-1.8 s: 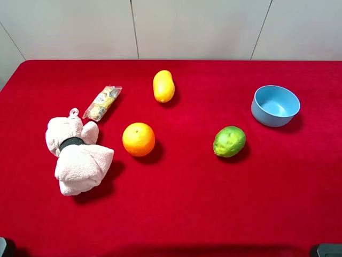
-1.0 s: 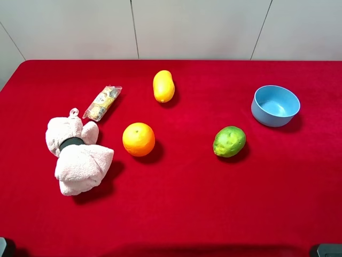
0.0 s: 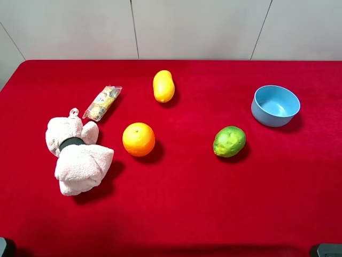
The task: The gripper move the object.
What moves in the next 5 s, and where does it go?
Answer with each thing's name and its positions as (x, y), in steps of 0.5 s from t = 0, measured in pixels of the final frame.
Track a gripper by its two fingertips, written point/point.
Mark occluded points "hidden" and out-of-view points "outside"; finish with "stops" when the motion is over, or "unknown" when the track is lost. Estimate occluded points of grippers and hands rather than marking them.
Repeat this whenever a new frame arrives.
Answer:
black robot gripper: outside outside (0, 68)/(46, 78) (44, 75)/(84, 85) (73, 86)/(108, 95) (87, 97)/(119, 106) (91, 100)/(121, 108) (92, 103)/(119, 110) (96, 104)/(115, 110) (100, 105)/(110, 110) (100, 101)/(107, 105)

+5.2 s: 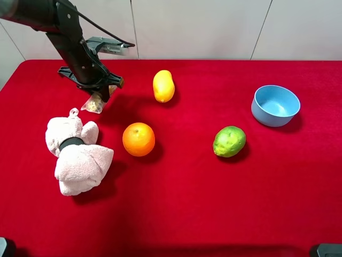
clear-wrapped snack packet: (100, 96) (100, 77) (115, 59) (144, 59) (174, 60) (205, 70) (225, 78) (234, 86) (237, 87) (237, 89) (234, 101)
black robot gripper: (99, 98)/(106, 102) (98, 79)/(106, 83) (113, 63)/(122, 67) (142, 63)/(151, 67) (171, 63)/(180, 66) (204, 72)/(211, 76) (223, 81)/(230, 85) (231, 90)/(237, 94) (234, 91)/(240, 95) (233, 92)/(240, 97) (222, 95)/(244, 104)

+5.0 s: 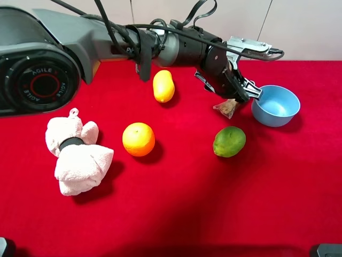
black robot gripper: (222, 95)/(244, 104) (221, 94)/(245, 105) (219, 87)/(245, 96) (217, 78)/(244, 88) (207, 71)/(237, 82) (177, 51)/(218, 72) (155, 21)/(206, 49) (104, 22)/(162, 57) (8, 41)/(81, 83) outside outside

